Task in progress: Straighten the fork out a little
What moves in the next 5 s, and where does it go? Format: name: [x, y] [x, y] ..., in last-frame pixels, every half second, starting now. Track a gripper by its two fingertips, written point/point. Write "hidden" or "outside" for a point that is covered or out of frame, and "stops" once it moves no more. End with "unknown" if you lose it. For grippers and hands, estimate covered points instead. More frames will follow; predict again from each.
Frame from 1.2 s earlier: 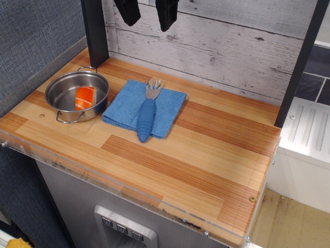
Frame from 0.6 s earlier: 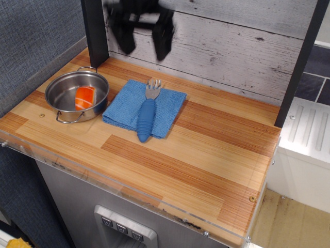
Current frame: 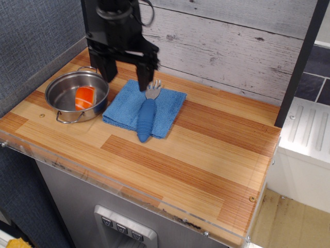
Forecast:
black robot gripper: [110, 81]/[143, 90] [122, 94]/[153, 104] [127, 105]/[158, 115] [125, 112]/[155, 123] [130, 114]/[153, 123] [133, 114]/[152, 122] [128, 112]/[158, 123] [129, 112]/[157, 123] [130, 112]/[159, 123] [130, 112]/[159, 123] [131, 110]/[156, 120]

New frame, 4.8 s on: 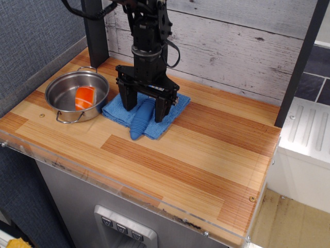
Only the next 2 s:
black robot gripper: [129, 110]/[158, 122] [134, 110]/[152, 118] [136, 107]/[151, 112] [130, 89]/[160, 100] [124, 68]/[156, 78]

